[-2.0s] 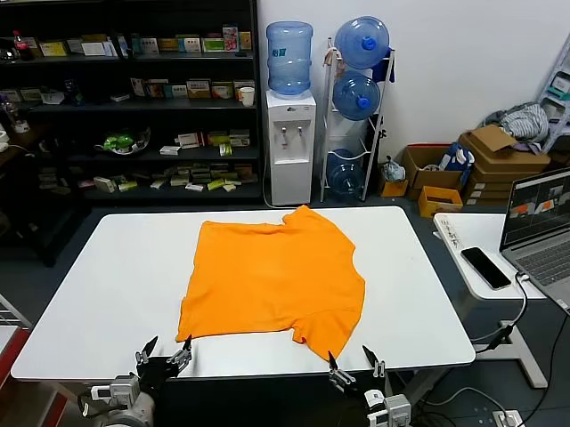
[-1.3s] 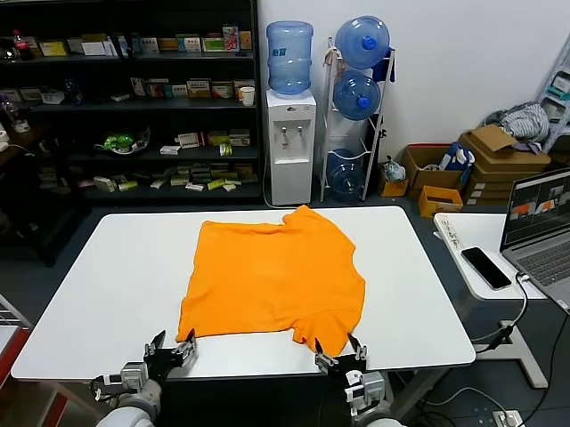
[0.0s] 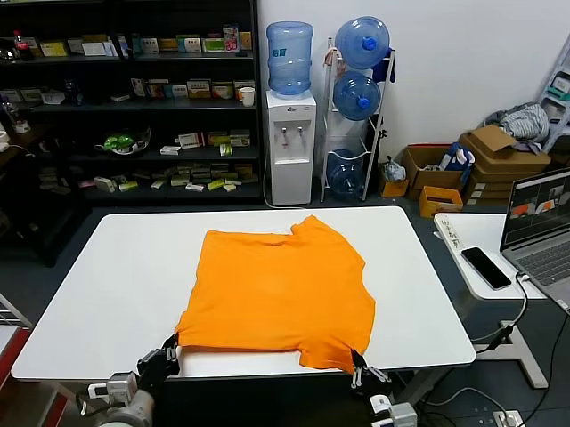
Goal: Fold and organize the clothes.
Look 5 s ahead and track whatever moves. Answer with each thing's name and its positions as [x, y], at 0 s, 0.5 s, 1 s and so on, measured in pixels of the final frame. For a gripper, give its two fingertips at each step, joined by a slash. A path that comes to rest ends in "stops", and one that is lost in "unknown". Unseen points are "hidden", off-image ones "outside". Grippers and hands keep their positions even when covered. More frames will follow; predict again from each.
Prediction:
orange T-shirt: [283, 294] [284, 284] [284, 277] [285, 277] [285, 277] [285, 277] [285, 280] [285, 306] stops
left gripper: [175, 334]/[178, 333] [187, 297]/[190, 296] [190, 280]/[198, 279] [182, 293]/[200, 291] [175, 305]/[203, 303] [186, 302]/[199, 302] [186, 306]/[189, 306] [176, 337]/[179, 336] [160, 294]/[179, 293] [173, 268]/[198, 267] [187, 264]/[203, 263]
right gripper: [351, 350]/[354, 350] [351, 305]/[354, 305] [351, 284]/[359, 283] [351, 298]/[371, 296] [352, 312]/[382, 309] [360, 312]/[374, 312] [374, 318]/[377, 318] [387, 341]/[390, 341] [361, 281]/[381, 279] [326, 252]/[350, 250] [317, 249]/[333, 247]

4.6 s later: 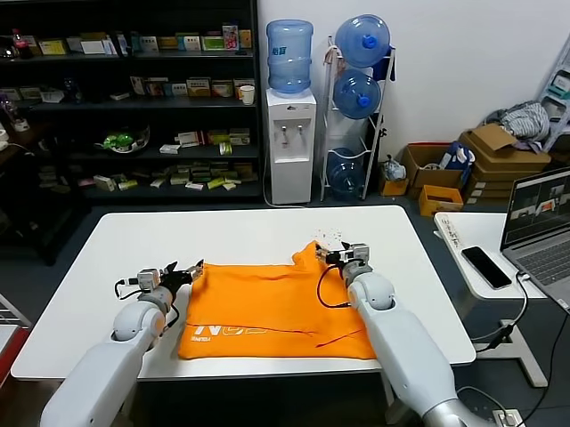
orange T-shirt: [285, 310] [285, 310] [285, 310] [284, 307] [283, 318] [284, 323] [285, 326] [286, 327] [278, 326] [218, 325] [182, 323]
left gripper: [176, 262]/[203, 260] [190, 265]/[204, 264] [200, 265]/[203, 265] [197, 259]/[200, 258] [190, 281]/[192, 280] [184, 300]/[196, 298] [177, 318]/[201, 316] [186, 324]/[203, 322] [187, 322]/[190, 322] [126, 313]/[130, 313] [115, 304]/[119, 303]
right gripper: [316, 244]/[342, 242] [317, 250]/[330, 249] [320, 254]/[323, 253] [326, 247]/[329, 246] [349, 278]/[352, 277] [355, 295]/[370, 292] [359, 309]/[388, 304] [361, 314]/[395, 308] [362, 311]/[396, 307] [354, 306]/[388, 302] [350, 304]/[383, 301]

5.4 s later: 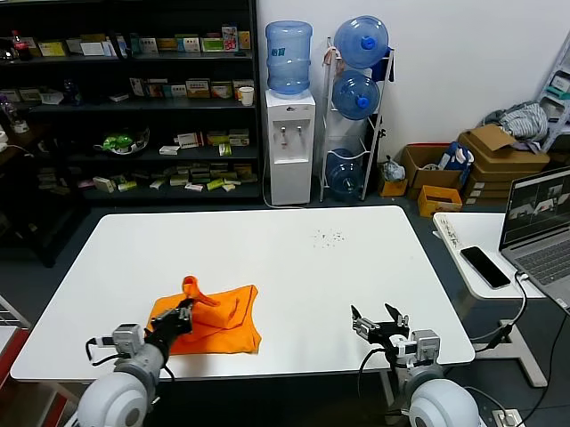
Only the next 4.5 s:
orange T-shirt: [207, 321] [212, 322] [212, 324] [213, 324] [215, 323] [218, 322] [199, 315] [176, 307] [167, 303] [220, 314]
left gripper: [190, 299]/[193, 299] [220, 304]/[228, 304] [185, 307]/[208, 306] [145, 317]/[173, 318] [158, 315]/[175, 315] [171, 313]/[177, 313] [174, 306]/[177, 305] [174, 297]/[177, 296] [182, 289]/[188, 288] [226, 286]/[244, 284]
right gripper: [351, 305]/[385, 303] [350, 305]/[383, 303] [347, 303]/[380, 302] [344, 303]/[378, 302] [346, 302]/[379, 301] [348, 302]/[381, 301] [349, 299]/[382, 299] [351, 296]/[384, 296] [352, 292]/[385, 293] [354, 284]/[387, 284]

